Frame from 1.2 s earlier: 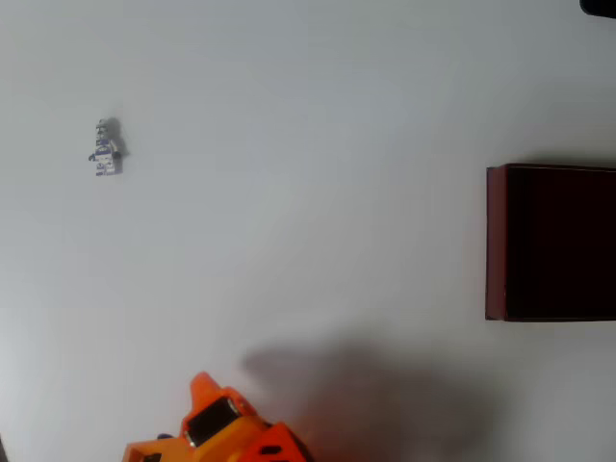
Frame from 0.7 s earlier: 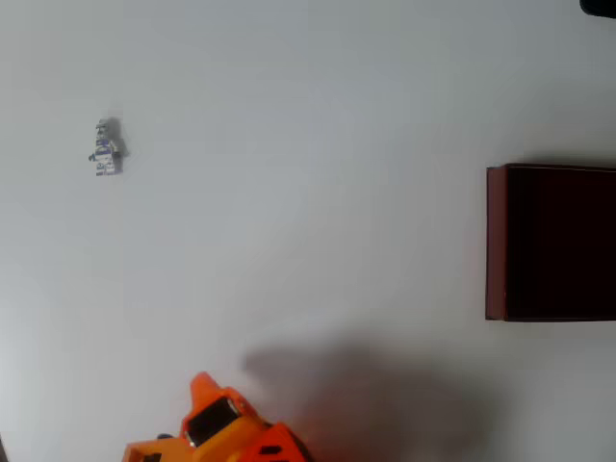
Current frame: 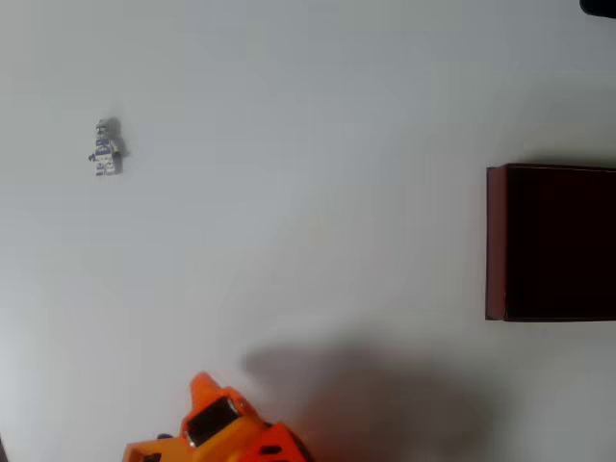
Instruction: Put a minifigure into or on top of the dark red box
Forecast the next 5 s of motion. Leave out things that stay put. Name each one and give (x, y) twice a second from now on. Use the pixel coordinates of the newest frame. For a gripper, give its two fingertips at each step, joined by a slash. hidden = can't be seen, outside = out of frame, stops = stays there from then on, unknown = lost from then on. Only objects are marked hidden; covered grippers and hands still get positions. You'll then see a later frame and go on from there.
white and blue minifigure: (104, 148) (104, 148) (104, 148) (104, 148) (104, 148) (104, 148) (104, 148) (104, 148) (110, 147) (132, 141) (153, 136)
orange robot gripper: (201, 374)/(199, 385) (231, 350)/(215, 382) (246, 308)/(213, 333) (185, 260)/(157, 272) (136, 219)/(110, 230) (105, 173)/(81, 185) (116, 156)/(91, 167) (117, 151)/(93, 161) (118, 150)/(101, 156) (139, 143)/(123, 150) (160, 137)/(144, 145)

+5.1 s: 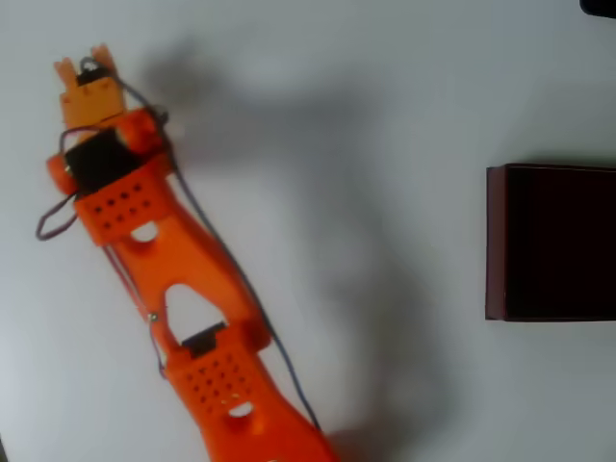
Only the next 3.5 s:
white and blue minifigure: (158, 135) (269, 121) hidden hidden (548, 255) stops
orange robot gripper: (165, 136)/(148, 143) (389, 160)/(372, 169) (572, 233)/(554, 239) (592, 255)/(558, 266) (393, 279)/(343, 333) (212, 346)/(208, 404) (215, 367)/(212, 379) (210, 371)/(208, 382)

